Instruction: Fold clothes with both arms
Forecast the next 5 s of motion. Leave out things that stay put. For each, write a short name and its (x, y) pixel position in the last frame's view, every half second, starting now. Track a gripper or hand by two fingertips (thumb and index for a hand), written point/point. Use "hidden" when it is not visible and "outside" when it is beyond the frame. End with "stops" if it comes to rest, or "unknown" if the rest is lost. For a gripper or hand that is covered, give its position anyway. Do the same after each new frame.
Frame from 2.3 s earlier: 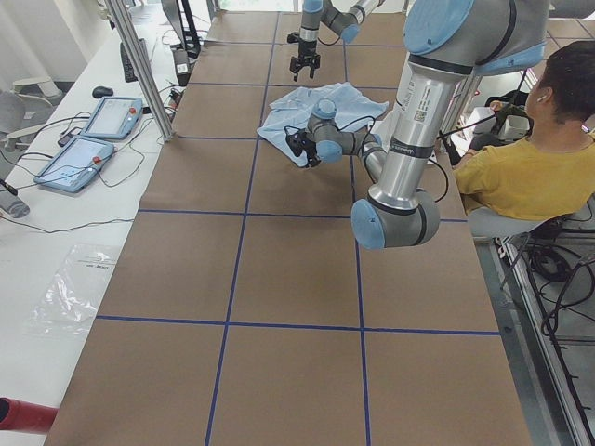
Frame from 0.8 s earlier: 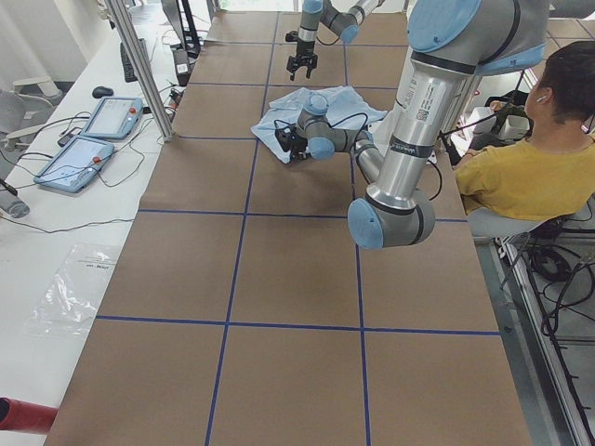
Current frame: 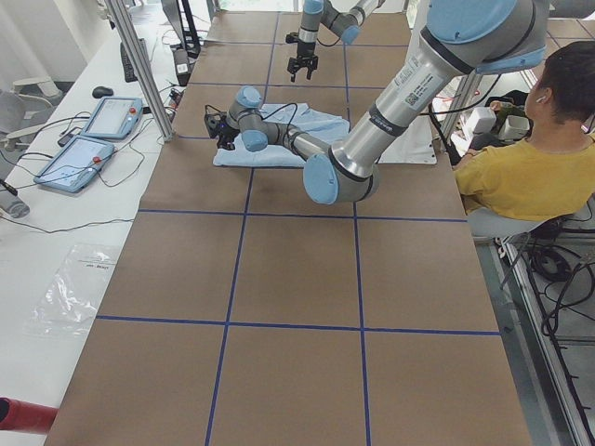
robot's left gripper: (220, 147)/(220, 147) (242, 142)/(238, 127) (260, 137)/(255, 121) (261, 139)/(256, 122) (262, 138)/(256, 121) (262, 137)/(257, 121) (262, 136)/(257, 120) stops
robot's right gripper: (292, 82)/(307, 79) (294, 89)/(306, 86) (313, 110)/(319, 102) (327, 120)/(324, 108) (327, 124)/(323, 110) (327, 125)/(322, 111) (320, 115)/(315, 101) (321, 100)/(317, 86) (325, 108)/(327, 95) (331, 115)/(341, 108) (329, 117)/(344, 115)

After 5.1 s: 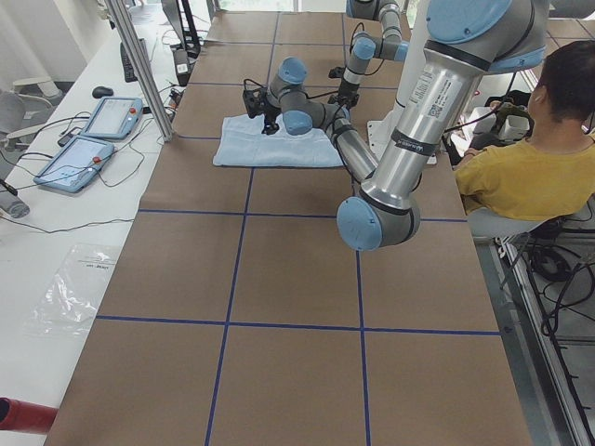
robot's left gripper: (263, 133)/(258, 116) (263, 133)/(258, 116) (263, 133)/(258, 116) (263, 133)/(258, 116) (264, 131)/(259, 114) (268, 132)/(263, 115) (302, 143)/(296, 129) (329, 155)/(321, 141) (343, 162)/(334, 149) (348, 164)/(340, 153) (346, 158)/(345, 157)

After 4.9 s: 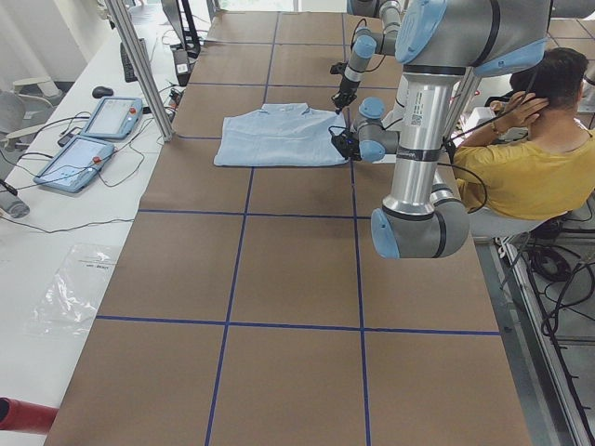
light blue shirt: (283, 138) (285, 134) (286, 131) (281, 133) (276, 135) (273, 134) stops
person's left hand: (537, 115)/(548, 101) (530, 116)/(535, 103) (523, 117)/(525, 104) (528, 119)/(536, 106) (527, 122)/(539, 109) (498, 132)/(503, 125) (483, 142)/(486, 137) (481, 152)/(489, 147) (483, 154)/(491, 149) (484, 155)/(493, 150) outside
robot's left gripper: (347, 160)/(345, 157) (347, 144)/(347, 144) (346, 112)/(346, 112) (318, 104)/(318, 104) (286, 117)/(286, 117) (264, 128)/(263, 127) (244, 142)/(244, 142) (232, 153)/(230, 149) (230, 157)/(226, 143) (232, 161)/(230, 146) (219, 195)/(224, 178)
robot's right gripper: (337, 113)/(337, 113) (338, 111)/(338, 111) (339, 93)/(339, 93) (321, 83)/(321, 83) (296, 87)/(296, 87) (278, 96)/(278, 96) (259, 107)/(259, 107) (241, 109)/(249, 107) (233, 99)/(249, 96) (236, 75)/(249, 71) (245, 45)/(251, 38)

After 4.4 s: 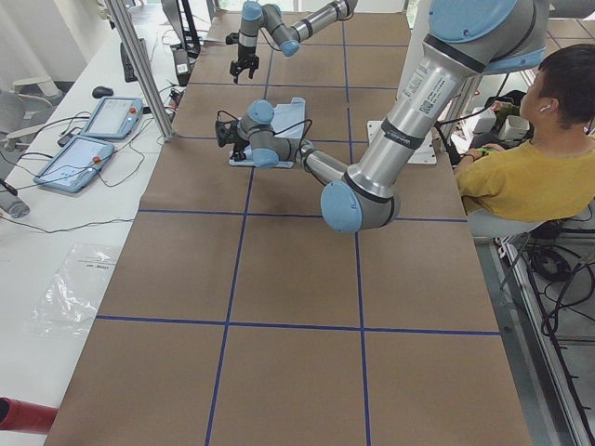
person's left hand: (484, 155)/(493, 150) outside outside outside (483, 151)/(475, 141) (484, 151)/(482, 143) (485, 152)/(489, 146) (485, 153)/(490, 147) (483, 153)/(487, 147) outside outside
robot's left gripper: (232, 158)/(230, 144) (224, 183)/(227, 167) (206, 247)/(221, 224) (201, 288)/(223, 263) (211, 278)/(231, 251) (214, 286)/(233, 259) (210, 288)/(230, 262) (211, 290)/(232, 263) (218, 286)/(237, 258) (216, 293)/(236, 266) (215, 294)/(235, 267)
robot's right gripper: (236, 82)/(249, 78) (242, 52)/(250, 45) (255, 27)/(258, 20) (264, 17)/(266, 10) (270, 18)/(271, 11) (278, 19)/(279, 10) (280, 21)/(281, 13) (280, 21)/(280, 14) (281, 23)/(281, 16) (282, 21)/(283, 14) (283, 19)/(284, 12)

